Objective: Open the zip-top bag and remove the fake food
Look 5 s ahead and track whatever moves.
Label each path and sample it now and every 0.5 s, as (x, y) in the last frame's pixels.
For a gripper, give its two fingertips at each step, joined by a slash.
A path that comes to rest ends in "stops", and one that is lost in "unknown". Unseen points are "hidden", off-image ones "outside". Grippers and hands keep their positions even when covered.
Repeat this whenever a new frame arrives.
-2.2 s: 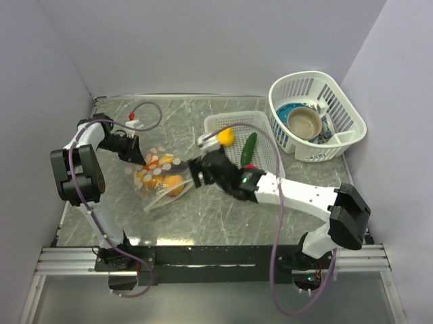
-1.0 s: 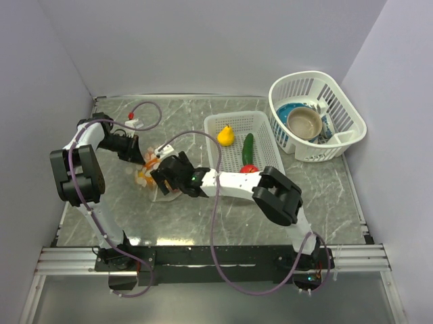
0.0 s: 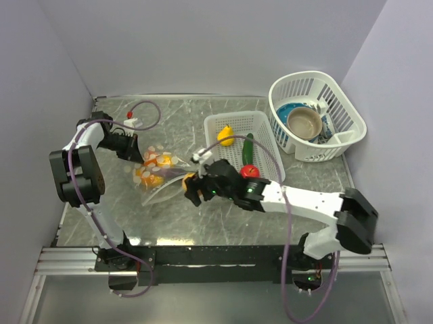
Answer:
orange peach: (191, 183) (234, 151) stops
robot's right gripper: (186, 193)/(200, 181) (223, 150)/(245, 148) (203, 173)/(203, 173) (185, 191)/(185, 191) (168, 182)/(170, 180) (164, 180)/(176, 167) (184, 188)/(190, 182) (176, 184)/(176, 184) (181, 192)/(181, 192) (166, 182)/(168, 180) (176, 191)/(176, 190)

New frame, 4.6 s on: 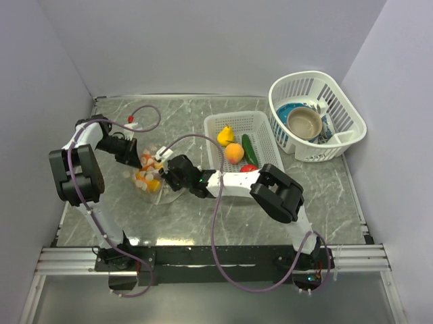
clear dotted zip-top bag: (156, 176) (154, 177) (155, 174) (156, 172) (155, 176) (155, 181) (154, 184) (154, 182) (156, 183) stops
purple eggplant: (164, 174) (163, 175) hidden hidden hidden hidden hidden hidden hidden (168, 202) (169, 202)
yellow-orange mango: (147, 182) (147, 183) (147, 183) (147, 183) (146, 188) (147, 195) (149, 194) (150, 187) stops
yellow lemon: (160, 162) (160, 162) (160, 161) (159, 160) (157, 163) (158, 166) (162, 168) (166, 169) (168, 171) (169, 176) (170, 176)
small red-orange pumpkin: (147, 162) (147, 162) (147, 162) (147, 163) (146, 166) (149, 169) (153, 170) (154, 167) hidden (159, 166) (160, 165)
robot's left gripper: (142, 167)/(142, 167) (143, 167)/(143, 167) (142, 166)/(142, 166) (143, 167)/(143, 167) (142, 178)/(142, 178) (141, 184)/(141, 184) (148, 179)/(148, 179) (149, 175)/(149, 175) (152, 175)/(152, 175) stops
robot's right gripper: (166, 181)/(169, 178) (176, 192)/(177, 191) (169, 171)/(173, 167) (162, 174)/(178, 159) (164, 176)/(178, 160) (168, 189)/(181, 174) (168, 193)/(182, 176) (167, 189)/(181, 172) (165, 194)/(177, 179) (172, 204)/(182, 190) (180, 194)/(180, 194)

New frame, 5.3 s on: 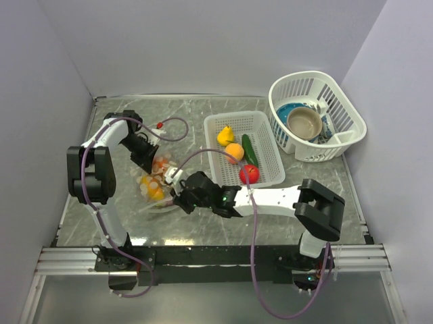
clear dotted zip-top bag: (158, 184) (159, 184) (160, 183) (163, 181) (167, 180) (168, 183) (166, 184) (165, 180) (165, 179) (171, 180) (169, 181)
purple eggplant: (169, 202) (169, 202) hidden hidden hidden (183, 192) (183, 192) (184, 188) (185, 185) (192, 187) (185, 182)
yellow-orange mango: (152, 188) (151, 189) (153, 190) (155, 188) (159, 188) (158, 188) (157, 188) (156, 186) (155, 186) (163, 189) (160, 186)
robot's right gripper: (173, 203)/(173, 203) (160, 203)/(160, 203) (163, 194)/(167, 190) (176, 194)/(181, 190) (184, 194)/(189, 190) (185, 194)/(188, 192) (179, 196)/(190, 189) (177, 184)/(191, 179) (178, 185)/(192, 181) (192, 189)/(199, 186) (181, 182)/(189, 179)

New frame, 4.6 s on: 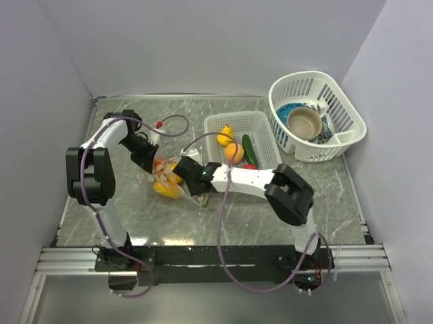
clear dotted zip-top bag: (173, 180) (167, 181) (160, 180) (161, 181) (163, 187) (163, 188) (162, 188) (163, 187) (163, 186) (163, 186) (165, 180)
purple eggplant: (195, 188) (186, 183) (207, 192) (226, 169) (240, 162) (242, 165) stops
yellow-orange mango: (166, 190) (158, 185) (154, 181) (158, 186) (173, 200) (174, 202) (173, 202) (171, 204) (168, 206) (166, 204) (178, 193)
yellow lemon: (176, 173) (170, 175) (168, 174) (171, 177) (180, 184) (180, 185) hidden hidden hidden hidden (184, 169)
small red-orange pumpkin: (160, 167) (157, 167) (155, 162) (158, 164) (163, 174) (163, 172) (163, 170) (165, 168) (167, 166) (168, 165) (170, 163)
robot's left gripper: (152, 173)/(152, 173) (150, 175)/(150, 175) (145, 155)/(145, 155) (152, 153)/(152, 153) (153, 167)/(153, 167) (153, 166)/(153, 166) (153, 162)/(153, 162) stops
robot's right gripper: (196, 189)/(203, 186) (176, 184)/(184, 181) (206, 202)/(213, 197) (235, 161)/(244, 160) (229, 154)/(252, 151) (187, 187)/(193, 182) (171, 210)/(182, 193) (169, 212)/(181, 195) (166, 215)/(178, 199) (164, 210)/(173, 199) (176, 201)/(186, 190)

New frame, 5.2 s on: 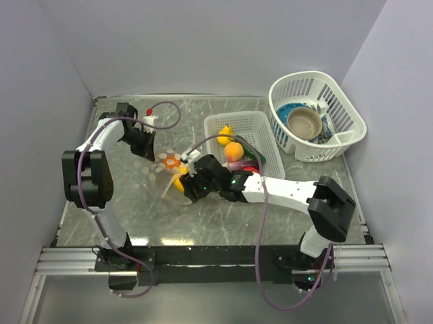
clear dotted zip-top bag: (167, 176) (161, 173) (166, 169) (165, 169) (163, 169) (165, 172) (163, 174) (164, 175) (161, 174) stops
yellow-orange mango: (187, 185) (204, 182) (229, 168) hidden (237, 171) stops
yellow lemon: (184, 169) (175, 165) (176, 166) (176, 166) (176, 167) (175, 162) (173, 161) (175, 161) (175, 161) (176, 163) (180, 174)
small red-orange pumpkin: (171, 162) (163, 157) (161, 160) (159, 163) (158, 163) (158, 169) (157, 167) (160, 165) (158, 164) (162, 162) (163, 167)
red tomato: (250, 176) (254, 173) (253, 173) (258, 172) stops
robot's left gripper: (154, 160)/(154, 160) (148, 157)/(148, 157) (151, 153)/(151, 153) (152, 152)/(152, 152) (151, 154)/(151, 154) (154, 163)/(154, 163) (149, 163)/(160, 169) (143, 164)/(158, 169) (147, 159)/(161, 161) (156, 160)/(156, 160) (159, 155)/(159, 155)
robot's right gripper: (186, 193)/(196, 184) (203, 191)/(214, 183) (225, 157)/(240, 154) (206, 175)/(208, 174) (186, 189)/(188, 188) (170, 178)/(188, 170) (170, 179)/(188, 172) (178, 185)/(194, 179) (178, 186)/(192, 180) (178, 187)/(191, 181) (182, 186)/(192, 182)

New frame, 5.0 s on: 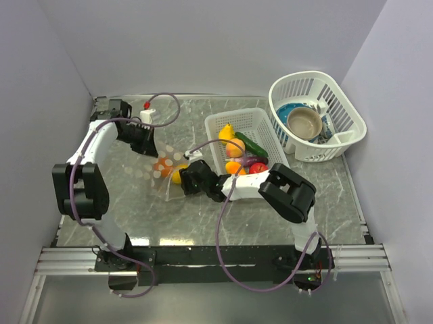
orange peach: (235, 148) (235, 148) (235, 148) (235, 148) hidden hidden (244, 140) stops
purple eggplant: (247, 161) (247, 161) (247, 161) (247, 161) (253, 156) (256, 154) stops
yellow-orange mango: (237, 171) (237, 171) (237, 171) (237, 172) hidden hidden hidden (255, 167) stops
yellow lemon: (180, 174) (186, 184) hidden hidden (233, 156) (234, 157) stops
small red-orange pumpkin: (163, 167) (170, 170) (170, 172) (172, 175) (169, 172) (168, 171) (171, 170) (175, 173) (175, 183) (172, 184) (180, 181)
green cucumber: (252, 144) (252, 144) (252, 144) (252, 144) (254, 141) (256, 138) stops
red tomato: (258, 171) (258, 171) (258, 171) (258, 171) (267, 166) (272, 163) stops
robot's left gripper: (159, 155)/(159, 155) (162, 158)/(162, 158) (162, 162)/(162, 162) (159, 161)/(159, 161) (158, 158)/(158, 158) (158, 156)/(158, 156) (161, 153)/(161, 153) (165, 155)/(165, 155) (169, 161)/(169, 161) (167, 161)/(167, 161) (169, 165)/(169, 165)
robot's right gripper: (182, 186)/(192, 182) (179, 187)/(197, 180) (177, 187)/(194, 179) (189, 191)/(206, 182) (209, 160)/(228, 158) (228, 152)/(250, 154) (230, 165)/(248, 164) (196, 181)/(202, 178) (170, 187)/(186, 176) (162, 188)/(180, 176) (172, 190)/(186, 180)

